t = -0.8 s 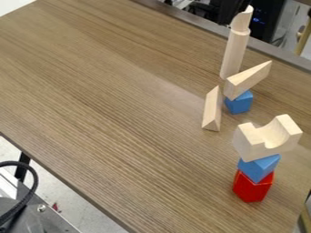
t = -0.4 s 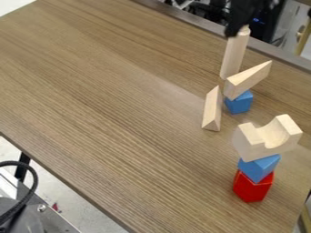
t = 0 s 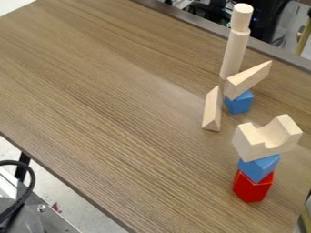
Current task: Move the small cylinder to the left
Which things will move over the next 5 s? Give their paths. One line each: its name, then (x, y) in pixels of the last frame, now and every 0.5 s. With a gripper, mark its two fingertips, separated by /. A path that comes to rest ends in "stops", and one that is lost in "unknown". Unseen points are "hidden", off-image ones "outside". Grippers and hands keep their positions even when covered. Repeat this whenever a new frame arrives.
small wooden cylinder: (242, 17) (242, 17) (242, 17) (242, 17) (242, 17) (241, 17) (240, 16) (238, 15) (236, 15) (211, 21) (186, 27)
black robot gripper: outside outside outside outside outside outside outside outside (223, 12)/(242, 19) (197, 17)/(218, 27) (172, 23)/(194, 36)

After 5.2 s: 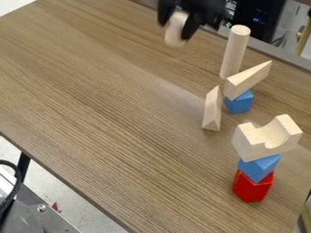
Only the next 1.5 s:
small wooden cylinder: (176, 29) (170, 47) (164, 65) (158, 83)
black robot gripper: (162, 25)/(185, 39) (156, 39)/(183, 53) (151, 52)/(181, 68) (146, 66)/(180, 82)

